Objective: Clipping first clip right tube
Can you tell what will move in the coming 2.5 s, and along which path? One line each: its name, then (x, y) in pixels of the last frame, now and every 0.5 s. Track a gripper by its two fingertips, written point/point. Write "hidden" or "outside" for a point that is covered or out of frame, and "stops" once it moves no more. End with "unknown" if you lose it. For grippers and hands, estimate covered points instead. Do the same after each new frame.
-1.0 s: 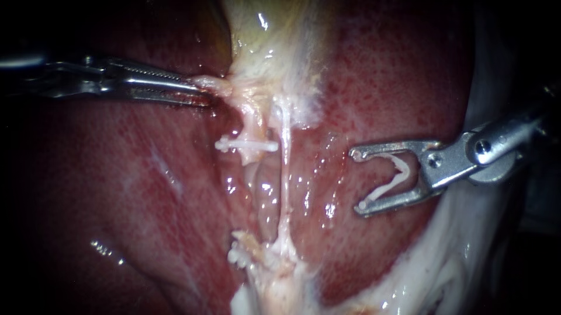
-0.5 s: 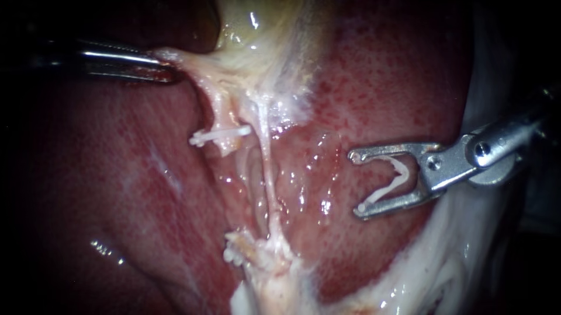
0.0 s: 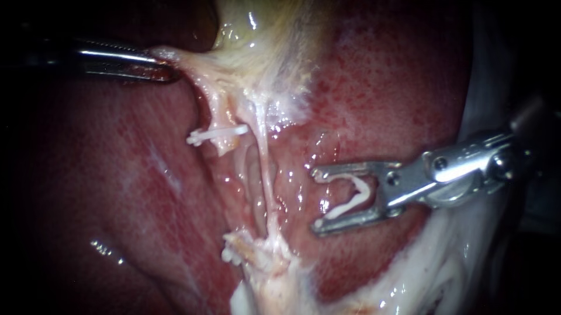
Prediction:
white surgical clip: (345, 195) (300, 214) (280, 221) (267, 226) (263, 226) (260, 227)
right gripper: (316, 172)/(315, 228) (273, 193)/(270, 244) (248, 204)/(251, 251) (232, 211)/(239, 253) (229, 218)/(236, 246) (228, 227)/(231, 239)

